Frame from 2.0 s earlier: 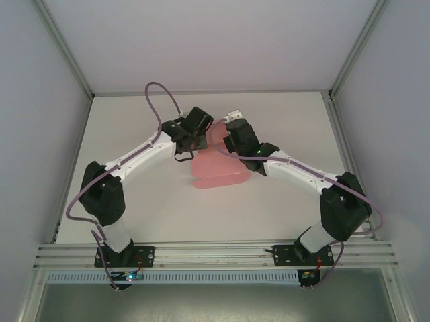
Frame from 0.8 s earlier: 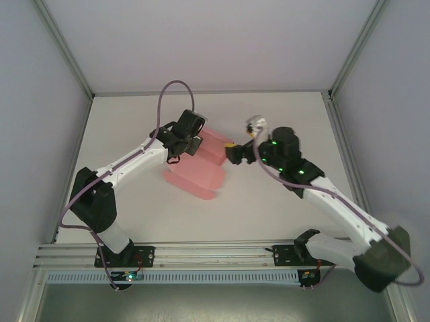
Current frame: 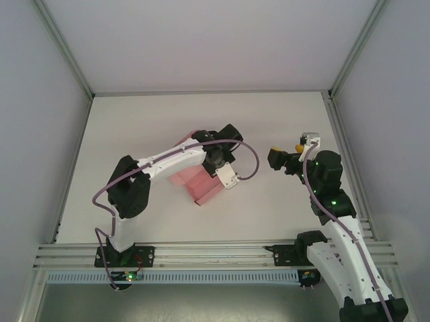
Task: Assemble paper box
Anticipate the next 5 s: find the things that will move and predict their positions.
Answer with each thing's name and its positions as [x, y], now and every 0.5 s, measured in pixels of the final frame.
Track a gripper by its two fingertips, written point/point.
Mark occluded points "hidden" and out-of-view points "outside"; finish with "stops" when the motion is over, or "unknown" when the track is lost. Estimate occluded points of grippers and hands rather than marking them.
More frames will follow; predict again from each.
pink paper box: [200, 170] [204, 174] [204, 175] [204, 175] [204, 176] [205, 170] [205, 161] [203, 157] [201, 155] [199, 153] [232, 150]
robot's left gripper: [224, 166]/[224, 166] [236, 174]/[220, 180] [243, 130]/[238, 158] [140, 139]/[168, 139] [144, 164]/[169, 160] [138, 165]/[163, 159] [165, 160]/[185, 155] [187, 153]/[204, 153] [181, 156]/[201, 157] [176, 159]/[198, 160] [153, 163]/[178, 161]
robot's right gripper: [273, 145]/[296, 144] [274, 148]/[296, 149] [273, 145]/[296, 146] [226, 182]/[241, 177] [219, 188]/[229, 185] [225, 183]/[225, 183] [217, 151]/[217, 151] [208, 143]/[208, 143] [209, 142]/[209, 142] [213, 145]/[213, 145] [248, 153]/[248, 153]

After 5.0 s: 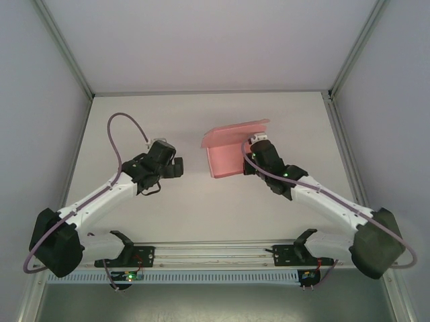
pink paper box: [232, 150] [219, 163] [218, 162] [219, 162] [219, 163] [218, 161] [217, 159] [215, 161] [214, 170] [213, 175] [209, 180]
robot's left gripper: [153, 163]/[178, 161] [153, 163]/[178, 161] [167, 158]/[190, 161] [180, 153]/[199, 159] [190, 152]/[199, 156] [195, 151]/[195, 151] [198, 147]/[198, 147] [198, 149]/[198, 149] [197, 160]/[197, 160] [196, 170]/[196, 170] [180, 182]/[187, 183]
robot's right gripper: [248, 153]/[248, 152] [238, 171]/[240, 171] [233, 166]/[247, 164] [240, 145]/[256, 133] [234, 145]/[242, 134] [236, 145]/[236, 145] [234, 145]/[234, 145] [231, 149]/[232, 149] [232, 158]/[232, 158] [232, 167]/[232, 167] [228, 171]/[228, 171]

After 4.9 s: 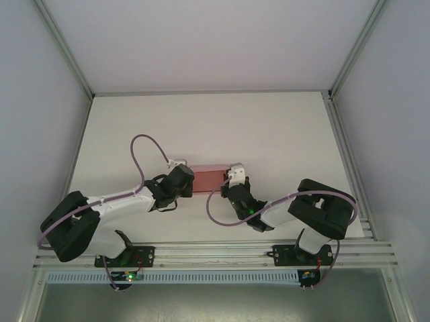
pink paper box: [210, 180] [208, 180] [206, 181] [204, 183] [202, 186] [201, 187] [202, 189] [204, 191] [206, 191] stops
robot's left gripper: [184, 181]/[190, 181] [166, 173]/[190, 170] [168, 165]/[190, 155] [183, 170]/[197, 162] [183, 176]/[194, 170] [182, 176]/[193, 170] [180, 175]/[191, 171] [179, 175]/[192, 172] [179, 172]/[193, 168] [179, 191]/[192, 186] [191, 186]/[195, 183]
robot's right gripper: [228, 170]/[228, 170] [227, 172]/[228, 172] [225, 174]/[226, 174] [223, 175]/[223, 175] [216, 186]/[222, 183] [209, 199]/[228, 184] [226, 167]/[248, 158] [213, 172]/[233, 165] [218, 184]/[229, 182] [219, 184]/[228, 182] [223, 184]/[234, 183]

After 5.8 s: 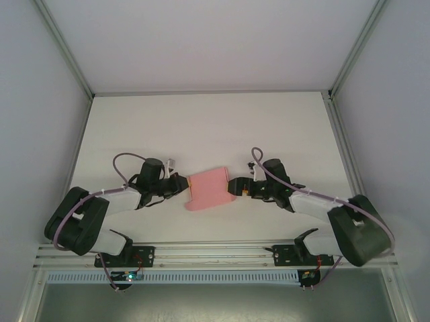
pink paper box: [210, 188] [212, 181] [215, 172] [234, 150] [235, 150] [232, 153] [224, 161] [216, 178] stops
robot's left gripper: [190, 183]/[190, 182] [189, 183]/[190, 183] [177, 158]/[195, 159] [211, 145]/[223, 170] [220, 141]/[227, 164] [222, 145]/[226, 157] [214, 154]/[217, 165] [208, 174]/[210, 183] [212, 171]/[214, 180] stops
robot's right gripper: [226, 185]/[240, 187] [216, 182]/[223, 184] [222, 169]/[226, 171] [244, 141]/[247, 149] [241, 144]/[243, 153] [241, 142]/[242, 154] [260, 124]/[276, 136] [246, 150]/[261, 145] [233, 167]/[242, 162] [236, 162]/[236, 162] [234, 160]/[234, 160]

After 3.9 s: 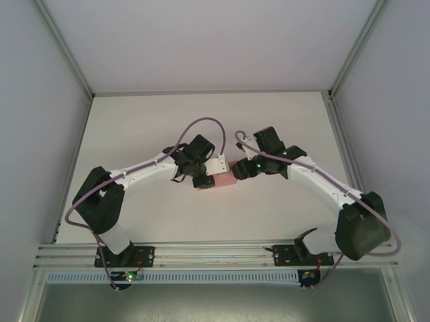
pink paper box: [217, 176] [217, 176] [217, 176] [216, 176] [214, 175] [213, 175] [211, 176] [206, 179] stops
robot's left gripper: [212, 171]/[214, 180] [213, 170]/[215, 179] [212, 170]/[215, 179] [207, 160]/[217, 181] [182, 154]/[199, 166] [183, 162]/[195, 169] [189, 166]/[190, 166] [187, 170]/[187, 170] [189, 170]/[189, 170] [189, 170]/[189, 170] [190, 173]/[190, 173]
robot's right gripper: [233, 168]/[243, 163] [236, 162]/[236, 162] [234, 161]/[234, 161] [232, 158]/[232, 158] [231, 158]/[231, 158] [229, 159]/[229, 159] [228, 161]/[229, 161] [225, 167]/[225, 167] stops

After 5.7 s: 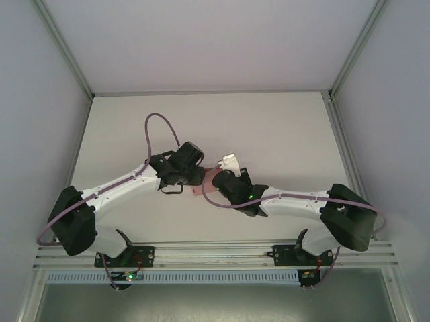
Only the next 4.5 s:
pink paper box: [212, 180] [207, 178] [205, 177] [205, 176] [207, 176] [209, 171] stops
robot's left gripper: [192, 174]/[203, 175] [176, 168]/[199, 160] [180, 172]/[192, 154] [187, 177]/[195, 161] [189, 175]/[195, 164] [189, 172]/[195, 163] [189, 170]/[196, 162] [191, 164]/[197, 161] [192, 161]/[199, 159] [172, 147]/[195, 142]
robot's right gripper: [230, 168]/[230, 168] [226, 166]/[226, 166] [225, 166]/[225, 166] [225, 166]/[225, 166] [224, 169]/[230, 168] [221, 163]/[237, 160] [222, 152]/[230, 152] [225, 151]/[227, 151] [224, 149]/[228, 149] [211, 148]/[228, 139]

